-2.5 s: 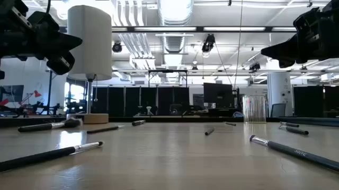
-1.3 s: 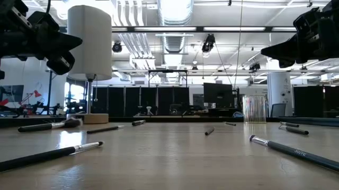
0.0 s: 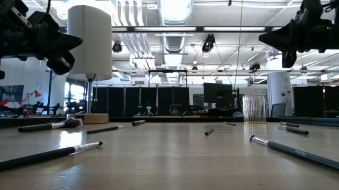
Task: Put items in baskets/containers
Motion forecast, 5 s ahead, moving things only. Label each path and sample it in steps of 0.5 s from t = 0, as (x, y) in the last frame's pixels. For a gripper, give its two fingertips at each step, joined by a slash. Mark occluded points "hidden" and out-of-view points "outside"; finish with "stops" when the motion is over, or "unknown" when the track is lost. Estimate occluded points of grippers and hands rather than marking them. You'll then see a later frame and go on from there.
small black makeup brush: (289, 125) (289, 125) (289, 125) (289, 125) (291, 124) (282, 111) (265, 85) (256, 66) (250, 87) (250, 97) (253, 106)
robot's left gripper: (80, 50)/(80, 50) (84, 44)/(84, 44) (85, 23)/(85, 23) (87, 24)/(87, 24) (89, 27)/(89, 27) (90, 29)/(90, 29) (91, 34)/(91, 34) (93, 39)/(93, 39) (94, 42)/(94, 42) (94, 48)/(94, 48) (94, 61)/(94, 61)
robot's right gripper: (259, 39)/(259, 39) (269, 87)/(269, 87) (278, 109)/(279, 110) (278, 120)/(286, 120) (282, 125)/(284, 125) (271, 110)/(271, 110) (251, 58)/(251, 58) (251, 42)/(251, 42) (246, 76)/(246, 76) (245, 84)/(245, 84) (243, 81)/(246, 82)

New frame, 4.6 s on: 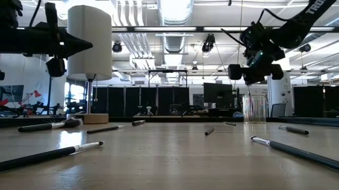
small black makeup brush: (250, 98) (253, 108) stops
large fluffy powder brush: (51, 126) (51, 126) (51, 126) (51, 126) (51, 126) (51, 126) (51, 126) (72, 96) (114, 44) (139, 26) (165, 9)
robot's left gripper: (94, 52)/(94, 52) (95, 62)/(95, 62) (91, 66)/(91, 66) (84, 87)/(84, 87) (59, 110)/(63, 110) (57, 117)/(71, 115) (59, 130)/(69, 129) (100, 88)/(100, 88) (142, 17)/(142, 17) outside outside
robot's right gripper: (246, 84)/(247, 84) (242, 81)/(244, 81) (228, 65)/(228, 65) (232, 49)/(232, 49) (231, 50)/(231, 50) (230, 52)/(230, 52) (230, 52)/(230, 52) (230, 51)/(230, 51) (212, 28)/(212, 28) outside outside

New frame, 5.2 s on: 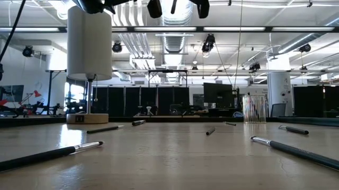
large fluffy powder brush: (175, 2) (185, 1) (220, 13) (248, 65) (249, 91) (247, 101) (248, 104) stops
robot's left gripper: outside outside outside (160, 3)/(160, 3) (155, 15)/(155, 15) (155, 15)/(155, 15) (155, 15)/(155, 15) (154, 26)/(154, 26) (147, 36)/(147, 36) (131, 40)/(131, 40) (126, 40)/(126, 40)
robot's right gripper: outside outside (212, 13)/(212, 14) (240, 65)/(241, 65) (240, 85)/(241, 85) (238, 93)/(240, 93) (242, 92)/(246, 92) (243, 69)/(245, 69) (234, 52)/(234, 52) (273, 90)/(274, 91) (273, 121)/(284, 123)

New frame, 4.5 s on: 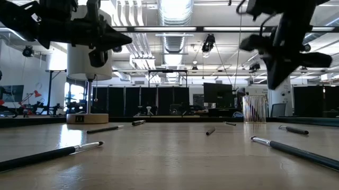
black angled liner brush: (294, 130) (294, 130) (294, 130) (296, 129) (279, 119) (255, 86) (250, 61) (249, 76) (251, 93) (253, 108) (253, 108)
robot's left gripper: (131, 40)/(131, 40) (126, 40)/(126, 40) (126, 40)/(126, 39) (126, 40)/(126, 40) (126, 42)/(126, 42) (126, 42)/(126, 42) (126, 43)/(126, 43) (126, 45)/(126, 45) (126, 47)/(126, 47) (124, 56)/(124, 56) (120, 66)/(120, 66)
robot's right gripper: (273, 90)/(274, 91) (273, 121)/(284, 123) (279, 128)/(286, 129) (277, 129)/(279, 129) (256, 113)/(256, 113) (239, 79)/(239, 79) (242, 43)/(242, 43) (242, 63)/(242, 63) (244, 83)/(244, 83) (246, 79)/(249, 79) (232, 55)/(232, 55)

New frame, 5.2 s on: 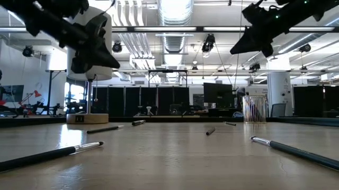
slim black makeup brush: hidden hidden hidden hidden hidden hidden hidden (169, 51) (175, 36) (175, 28) (180, 26)
robot's left gripper: (118, 64)/(118, 64) (109, 71)/(109, 71) (41, 88)/(41, 88) outside outside outside (60, 72)/(60, 71) (166, 32)/(166, 32) (176, 19)/(176, 19) (175, 10)/(175, 10) (175, 8)/(175, 8)
robot's right gripper: (231, 53)/(231, 53) (234, 57)/(234, 57) (236, 63)/(236, 63) (237, 66)/(237, 66) (237, 66)/(237, 66) (237, 66)/(237, 66) (237, 66)/(237, 66) (237, 65)/(237, 65) (218, 31)/(218, 31) (179, 11)/(181, 20) (170, 14)/(171, 18)

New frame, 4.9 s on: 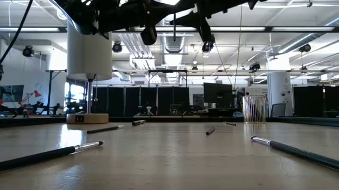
slim black makeup brush: (175, 24) (195, 32) (218, 46) (245, 72) (253, 93) (254, 108) stops
robot's left gripper: (175, 8)/(175, 8) (174, 10)/(174, 10) (173, 18)/(173, 18) (174, 18)/(174, 18) (173, 22)/(173, 22) (173, 25)/(173, 25) (172, 40)/(172, 40) (154, 68)/(154, 68) (120, 99)/(127, 97) (114, 122)/(123, 122) (117, 125)/(124, 125)
robot's right gripper: (168, 14)/(171, 22) (180, 16)/(181, 17) (211, 32)/(211, 32) (239, 62)/(239, 62) (244, 81)/(244, 81) (244, 85)/(247, 86) (248, 69)/(248, 69) (242, 57)/(242, 57) (241, 59)/(241, 59) stops

